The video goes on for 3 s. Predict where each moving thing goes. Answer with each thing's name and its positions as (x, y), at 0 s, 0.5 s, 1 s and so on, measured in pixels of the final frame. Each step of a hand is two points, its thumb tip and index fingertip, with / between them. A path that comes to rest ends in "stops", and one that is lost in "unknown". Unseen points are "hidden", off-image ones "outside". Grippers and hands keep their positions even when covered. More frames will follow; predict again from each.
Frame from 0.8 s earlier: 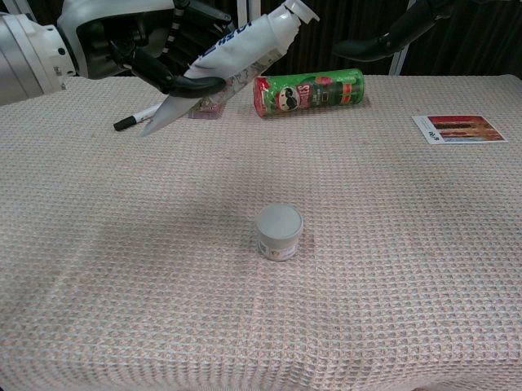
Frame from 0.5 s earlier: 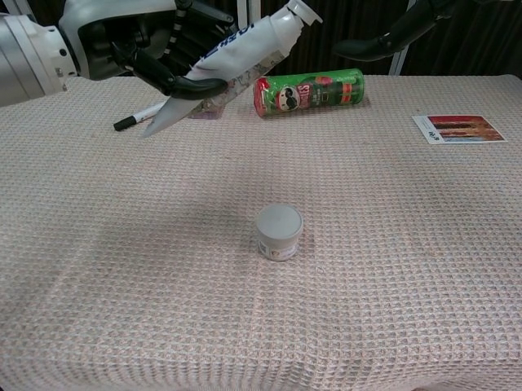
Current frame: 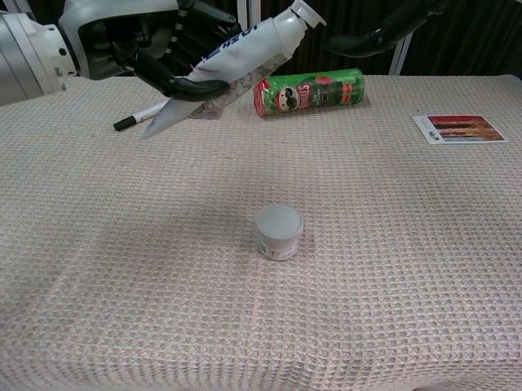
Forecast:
white toothpaste tube: (236, 70) (237, 83) (240, 93) (213, 93) (168, 138) (163, 152) (167, 154)
left hand: (229, 87)/(240, 37) (232, 101)/(245, 52) (238, 109)/(251, 62) (211, 108)/(220, 65) (174, 149)/(185, 123) (93, 132)/(108, 90) (19, 105)/(39, 42)
right hand: (324, 46)/(347, 0) (317, 16)/(343, 0) (289, 20)/(315, 0) (328, 4)/(356, 0) (451, 27)/(484, 0) outside outside

